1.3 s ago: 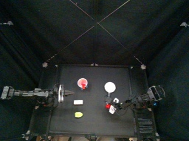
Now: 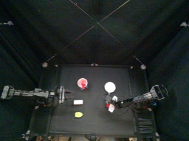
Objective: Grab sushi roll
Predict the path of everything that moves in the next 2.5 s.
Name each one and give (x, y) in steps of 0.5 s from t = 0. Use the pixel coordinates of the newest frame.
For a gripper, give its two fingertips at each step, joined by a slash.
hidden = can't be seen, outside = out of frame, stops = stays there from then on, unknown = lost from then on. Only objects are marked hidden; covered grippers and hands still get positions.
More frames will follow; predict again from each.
left gripper: (74, 97)/(74, 93) (73, 100)/(74, 95) (73, 103)/(73, 97) (75, 104)/(75, 99) (77, 105)/(77, 99) (78, 105)/(79, 100)

